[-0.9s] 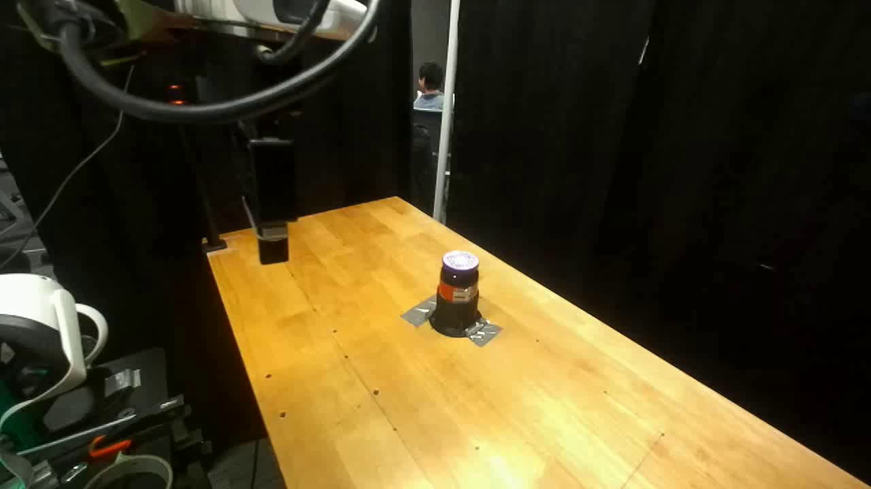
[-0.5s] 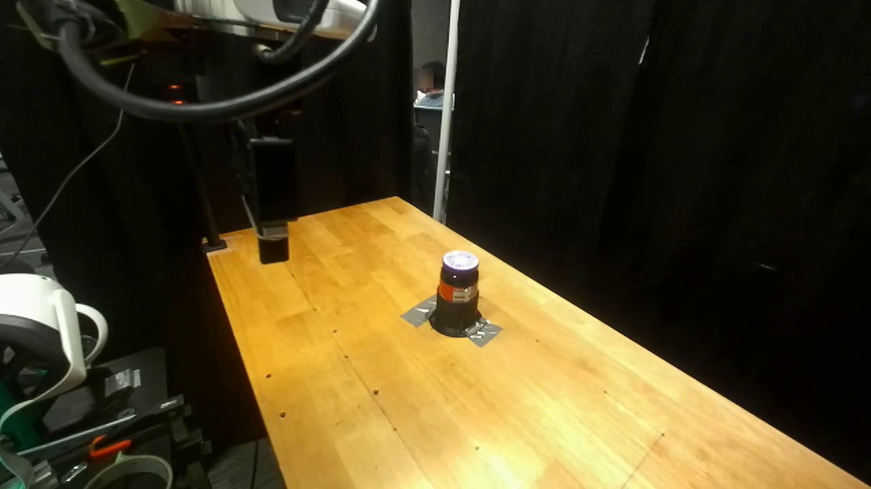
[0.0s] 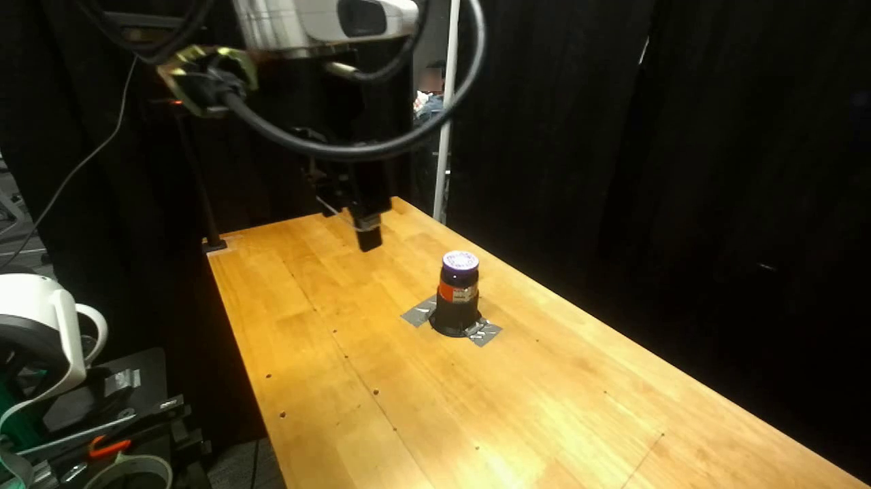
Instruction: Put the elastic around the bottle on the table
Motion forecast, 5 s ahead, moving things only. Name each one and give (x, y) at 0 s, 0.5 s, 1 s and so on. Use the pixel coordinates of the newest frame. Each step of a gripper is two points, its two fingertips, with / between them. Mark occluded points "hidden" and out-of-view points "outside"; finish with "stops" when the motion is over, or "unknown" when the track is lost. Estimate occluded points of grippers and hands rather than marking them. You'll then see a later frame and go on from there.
thin elastic band: (347, 217) (435, 221) (452, 231) (478, 248) (478, 254) (465, 261) (460, 266) (453, 268) (449, 277) stops
gripper: (367, 248)/(331, 217) (462, 250)/(414, 223) (472, 254)/(429, 230) (496, 269)/(456, 248) (494, 275)/(456, 252) (480, 282)/(443, 259) (479, 286)/(442, 267) (467, 289)/(430, 269) (462, 296)/(424, 276) (455, 305)/(428, 290) (441, 305)/(435, 302)

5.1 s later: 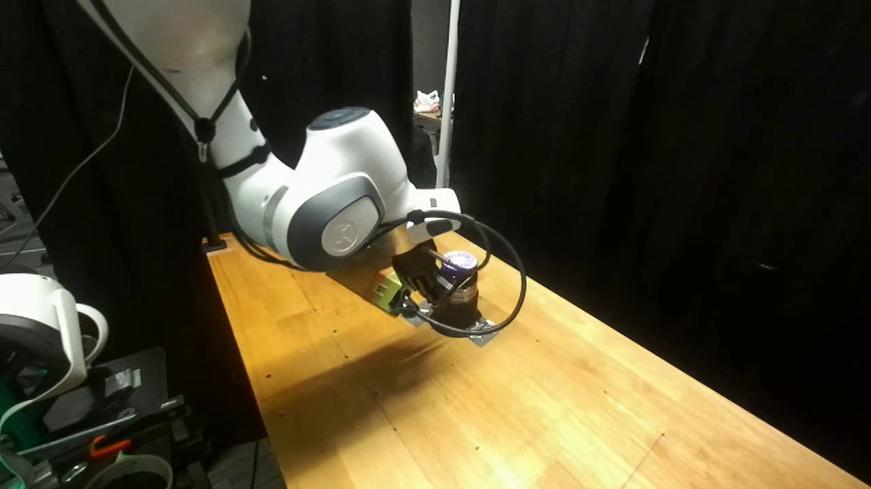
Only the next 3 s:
gripper: (440, 307)/(435, 304) (425, 304)/(418, 301) (405, 287)/(399, 284) (426, 257)/(421, 254) (424, 272)/(413, 267) (421, 307)/(392, 290) (379, 345)/(353, 322)

